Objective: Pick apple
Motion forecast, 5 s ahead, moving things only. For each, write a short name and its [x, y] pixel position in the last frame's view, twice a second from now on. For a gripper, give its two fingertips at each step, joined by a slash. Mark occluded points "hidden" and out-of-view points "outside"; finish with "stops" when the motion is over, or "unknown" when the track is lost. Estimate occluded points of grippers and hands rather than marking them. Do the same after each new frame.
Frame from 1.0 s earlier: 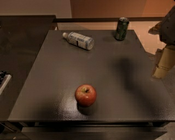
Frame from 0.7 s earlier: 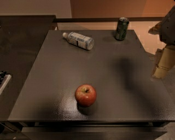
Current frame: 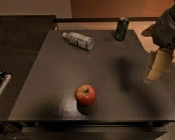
robot gripper: [147, 82]/[141, 35] [138, 87]/[130, 38] [130, 92]/[119, 41] [121, 100]/[107, 48] [113, 107]/[98, 56] [109, 112]/[93, 62] [105, 114]/[89, 65] [101, 116]/[85, 68] [98, 118]/[81, 70] [92, 111]/[80, 80] [89, 105]/[80, 83]

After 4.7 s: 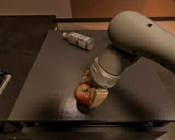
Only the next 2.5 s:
red apple: [85, 95] [85, 92] [86, 84] [88, 75] [91, 65] [94, 59]
robot gripper: [90, 107]/[80, 85] [89, 104]/[81, 82] [89, 97]/[82, 75] [91, 88]/[84, 65] [93, 78]/[88, 55] [95, 72]/[90, 48]

